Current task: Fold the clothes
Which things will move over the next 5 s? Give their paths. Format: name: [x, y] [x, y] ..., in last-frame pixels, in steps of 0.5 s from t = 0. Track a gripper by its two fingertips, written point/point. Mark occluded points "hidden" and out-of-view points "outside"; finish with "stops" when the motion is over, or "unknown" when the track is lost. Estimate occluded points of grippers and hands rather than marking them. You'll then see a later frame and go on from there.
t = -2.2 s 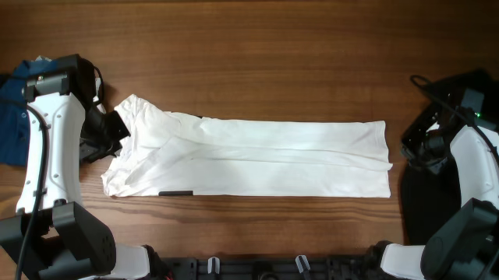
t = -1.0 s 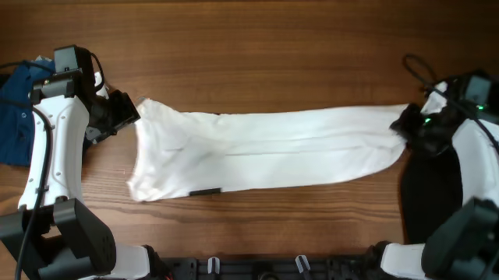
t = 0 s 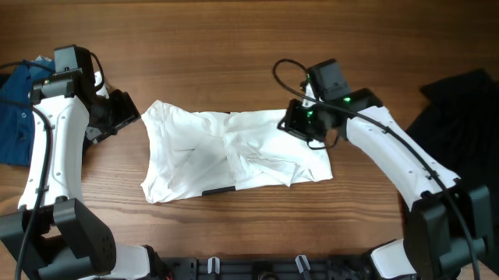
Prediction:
robot's left gripper: [112, 129]/[135, 116] [112, 130]/[135, 117] [112, 129]/[136, 116] [111, 126]/[135, 113] [110, 125]/[135, 111] [110, 125]/[136, 111] [109, 124]/[136, 109] [110, 124]/[136, 109] [121, 121]/[147, 106] stops
robot's right gripper: [280, 128]/[286, 131] [237, 167]/[244, 169] [227, 126]/[243, 127] [236, 133]/[246, 118] [247, 120]/[247, 120] [264, 149]/[272, 143] [261, 181]/[261, 181] [239, 148]/[255, 142] [237, 119]/[248, 107] [246, 111]/[246, 111] [247, 157]/[257, 149]

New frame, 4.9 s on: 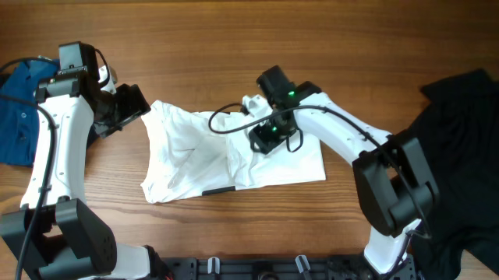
white T-shirt with black print: [232, 152] [232, 152] [233, 152] [236, 152] [224, 150] [251, 152] [257, 153] [257, 152] [257, 152] [259, 153] [264, 157]
robot's left gripper: [121, 122]/[147, 108] [121, 121]/[147, 106] [124, 151]/[155, 135] [157, 163]/[181, 155] [160, 161]/[160, 161] [252, 140]/[252, 140] [241, 134]/[263, 135] [252, 126]/[252, 126] [222, 122]/[237, 119] [287, 137]/[291, 138] [237, 159]/[245, 159]
robot's right gripper: [253, 148]/[266, 139] [235, 151]/[242, 145] [296, 118]/[314, 121] [294, 117]/[311, 120] [295, 117]/[310, 120] [329, 104]/[344, 113] [329, 104]/[346, 113] [329, 104]/[346, 113] [329, 105]/[346, 113] [329, 105]/[346, 113] [323, 109]/[341, 115]

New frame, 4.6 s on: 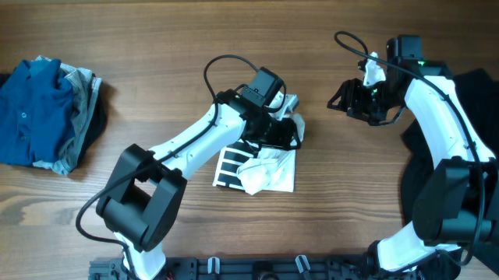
white T-shirt with black print: [259, 153] [265, 158] [270, 162] [272, 161] [274, 161] [221, 142] [87, 95] [36, 84] [41, 97] [43, 106] [42, 107]
robot's left gripper: [287, 141]/[299, 143] [249, 172]/[255, 172] [257, 172]/[269, 174] [212, 145]/[235, 145] [247, 156]/[259, 156] [252, 150]/[253, 149] [57, 39]/[58, 37] [4, 132]/[8, 112] outside [57, 89]/[88, 72] [103, 110]/[157, 115]
robot's right gripper: [329, 105]/[346, 113] [323, 108]/[341, 115] [312, 114]/[331, 118] [298, 161]/[302, 161] [297, 159]/[301, 159] [306, 161]/[311, 162] [314, 127]/[321, 128] [312, 130]/[319, 131] [308, 121]/[317, 122] [325, 86]/[334, 85] [349, 118]/[397, 109]

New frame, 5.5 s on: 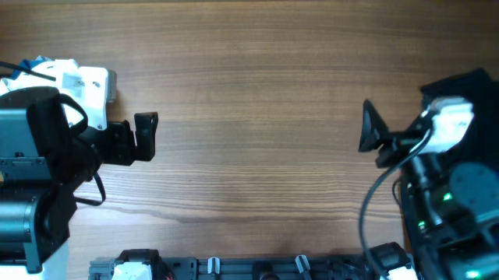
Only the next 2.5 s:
robot's left gripper: [102, 110]/[156, 116] [102, 110]/[156, 115] [102, 110]/[156, 115] [103, 81]/[160, 92] [123, 141]/[171, 148] [140, 148]/[181, 153]
robot's right gripper: [365, 103]/[416, 101] [339, 145]/[377, 141] stops

